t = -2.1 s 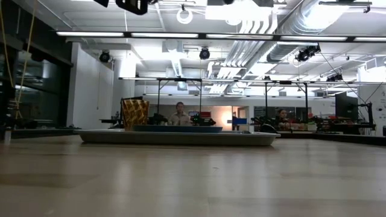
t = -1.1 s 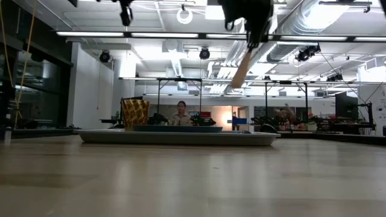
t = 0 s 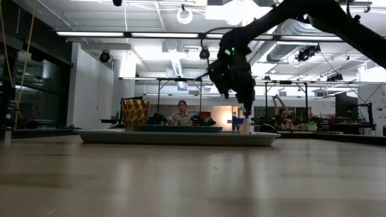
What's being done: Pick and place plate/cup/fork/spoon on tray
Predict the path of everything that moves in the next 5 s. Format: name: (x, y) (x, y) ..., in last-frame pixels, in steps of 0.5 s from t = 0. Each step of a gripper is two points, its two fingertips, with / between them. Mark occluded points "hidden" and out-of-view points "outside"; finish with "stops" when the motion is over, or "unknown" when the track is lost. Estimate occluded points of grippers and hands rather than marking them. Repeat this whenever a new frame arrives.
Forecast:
wooden utensil: (245, 125) (230, 129) (226, 132) (227, 132) hidden hidden hidden hidden hidden hidden hidden
robot's right gripper: (249, 111)/(249, 111) (234, 123)/(234, 123) (229, 126)/(229, 127) (231, 126)/(232, 127) (227, 120)/(229, 124) (216, 106)/(216, 107) (209, 122)/(209, 122) (216, 128)/(216, 128) (218, 138)/(218, 138) (239, 93)/(239, 93) (245, 24)/(245, 24)

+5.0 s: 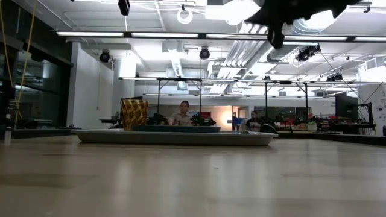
robot's left gripper: outside outside outside outside (101, 1)/(101, 1) (97, 22)/(97, 22) (95, 36)/(95, 36) (95, 42)/(95, 42) (94, 47)/(94, 47) stops
robot's right gripper: (245, 24)/(245, 24) outside (249, 1)/(249, 1) outside (249, 1)/(249, 1) (249, 1)/(249, 1) (249, 1)/(249, 1) outside outside (298, 3)/(298, 3) outside

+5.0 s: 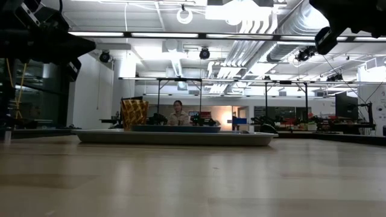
robot's right gripper: outside outside outside (316, 2)/(316, 2) (318, 15)/(318, 15) (317, 19)/(317, 19) (328, 9)/(328, 9) (322, 23)/(322, 23) (321, 43)/(321, 43) stops

